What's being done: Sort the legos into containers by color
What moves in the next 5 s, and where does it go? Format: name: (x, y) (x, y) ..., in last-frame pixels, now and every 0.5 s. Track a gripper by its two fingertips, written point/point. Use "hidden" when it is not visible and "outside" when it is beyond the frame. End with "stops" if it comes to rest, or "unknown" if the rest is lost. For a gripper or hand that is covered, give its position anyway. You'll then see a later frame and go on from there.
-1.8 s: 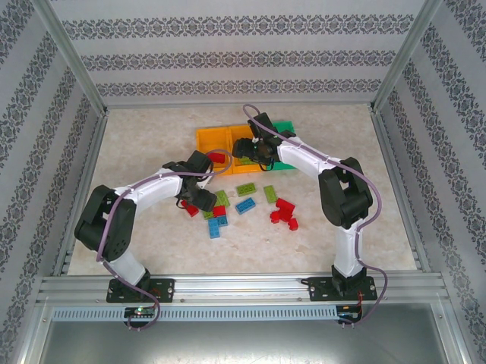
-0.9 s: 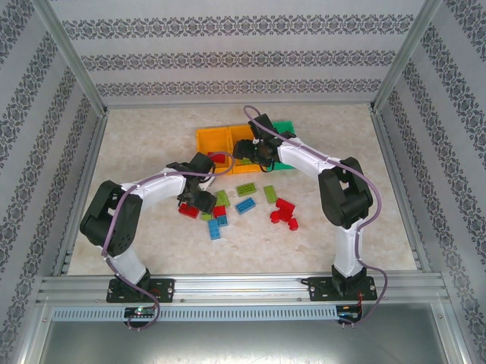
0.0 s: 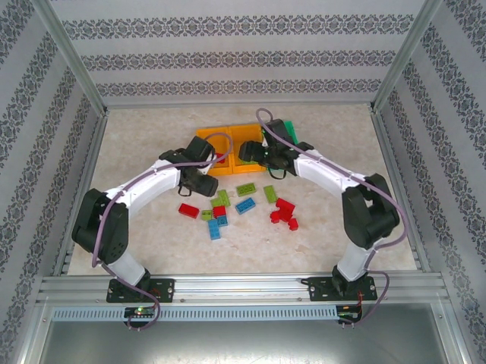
long red lego brick: (285, 205) (285, 205) (285, 205) (285, 205) (285, 205) (285, 206) (285, 206) (290, 204) hidden (226, 147) (219, 153)
robot's left gripper: (195, 184)/(210, 190) (235, 160)/(248, 166) (266, 138)/(279, 142) (268, 139)/(285, 144) (263, 140)/(285, 145) (251, 140)/(274, 146) (233, 153)/(256, 157) (229, 153)/(253, 156) (209, 156)/(233, 158) (173, 181)/(200, 180) (168, 205)/(195, 204)
robot's right gripper: (244, 153)/(262, 159) (289, 165)/(308, 175) (297, 189)/(315, 200) (296, 198)/(313, 208) (280, 203)/(301, 208) (275, 205)/(295, 205) (279, 208)/(296, 206) (289, 205)/(297, 204) (285, 191)/(290, 192) (232, 154)/(236, 155) (218, 149)/(226, 152)

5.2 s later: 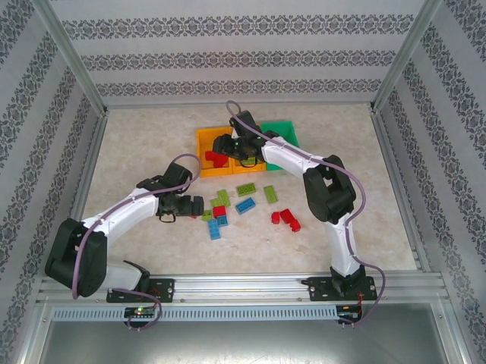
long red lego brick: (188, 210) hidden (188, 210) (190, 210) hidden hidden hidden (214, 159) stops
robot's left gripper: (171, 209)/(197, 209) (172, 213)/(198, 214) (172, 213)/(198, 215) (174, 210)/(199, 212) (178, 212)/(195, 213) (182, 191)/(199, 192) (204, 151)/(220, 152) (202, 150)/(222, 152) (201, 152)/(223, 154) (196, 154)/(220, 156) (184, 164)/(210, 166)
robot's right gripper: (216, 149)/(227, 152) (215, 147)/(228, 152) (216, 145)/(230, 150) (226, 150)/(240, 155) (232, 152)/(246, 157) (250, 163)/(266, 167) (280, 201)/(298, 205) (285, 221)/(304, 224) (290, 227)/(301, 228) (289, 223)/(294, 223) (239, 171)/(243, 172)

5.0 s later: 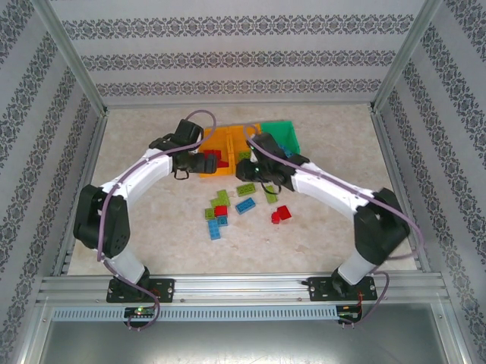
long green lego brick: (245, 189) (245, 189) (245, 189) (245, 189) hidden hidden hidden hidden hidden hidden (245, 152)
robot's left gripper: (184, 164)/(210, 166) (177, 186)/(203, 188) (181, 191)/(206, 193) stops
robot's right gripper: (239, 172)/(244, 173) (219, 148)/(224, 149) (210, 144)/(226, 149) (232, 176)/(252, 175) (235, 193)/(256, 188) (237, 193)/(256, 189) (234, 190)/(253, 185) (235, 187)/(248, 182) (242, 189)/(249, 187) (244, 166)/(251, 165) (240, 146)/(253, 147)

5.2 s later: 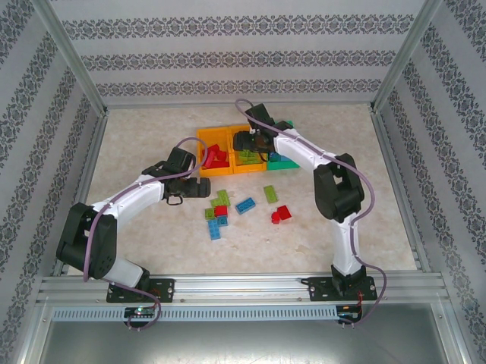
long green lego brick: (270, 194) (270, 194) (270, 194) (266, 183) (255, 158) (250, 148) stops
robot's left gripper: (179, 189)/(205, 190) (180, 189)/(206, 190) (182, 190)/(207, 190) (182, 190)/(207, 190) (183, 190)/(208, 191) (186, 191)/(211, 192) (202, 189)/(227, 193) (213, 193)/(234, 195) (219, 197)/(234, 198) (225, 197)/(238, 199) (225, 198)/(233, 199)
robot's right gripper: (238, 145)/(257, 146) (258, 189)/(276, 185) (261, 198)/(276, 195) (264, 191)/(271, 190) (249, 147)/(255, 147) (245, 144)/(257, 145) (244, 146)/(263, 148) (261, 153)/(281, 155) (277, 164)/(298, 167) (281, 167)/(302, 171) (283, 166)/(304, 171)

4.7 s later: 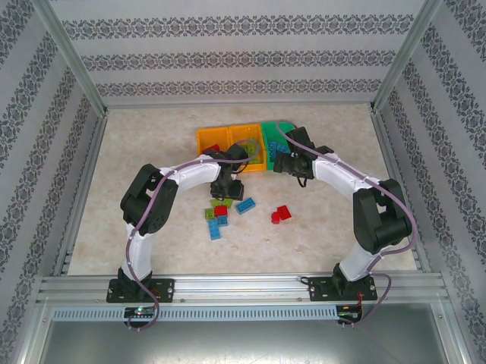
square red lego brick: (284, 212) (284, 212) (284, 212) (284, 212) (284, 212) (284, 213) (284, 214) hidden hidden hidden (212, 150)
long green lego brick: (228, 199) (230, 195) (238, 172) (245, 147) (244, 147) (246, 152) (245, 152) (245, 151) hidden hidden (246, 151)
robot's left gripper: (224, 197)/(237, 199) (225, 198)/(232, 199) (239, 165)/(246, 166) (241, 139)/(247, 139) (240, 140)/(248, 139) (242, 141)/(257, 140) (238, 148)/(255, 146) (232, 154)/(249, 153) (198, 159)/(223, 156) (178, 175)/(204, 171) (183, 184)/(208, 181)
robot's right gripper: (281, 166)/(302, 170) (283, 166)/(304, 171) (285, 176)/(306, 180) (277, 195)/(299, 197) (279, 208)/(300, 210) (276, 212)/(295, 213) (275, 215)/(292, 215) (282, 207)/(290, 208) (246, 167)/(253, 168) (215, 144)/(221, 145) (210, 142)/(221, 146)

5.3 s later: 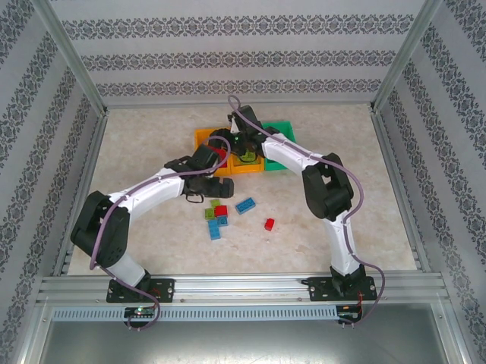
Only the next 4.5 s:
robot's left gripper: (202, 190)/(227, 191) (212, 210)/(235, 212) (218, 212)/(240, 215) (218, 209)/(240, 213) (217, 208)/(237, 212) (219, 211)/(236, 215) (222, 211)/(234, 215) (223, 207)/(233, 210) (216, 165)/(226, 167) (205, 150)/(215, 151)
robot's right gripper: (211, 143)/(224, 148) (245, 153)/(260, 159) (265, 162)/(280, 168) (267, 166)/(283, 173) (269, 167)/(284, 174) (271, 166)/(286, 174) (278, 170)/(293, 177) (281, 175)/(297, 183) (275, 189)/(292, 193) (264, 213)/(283, 214)

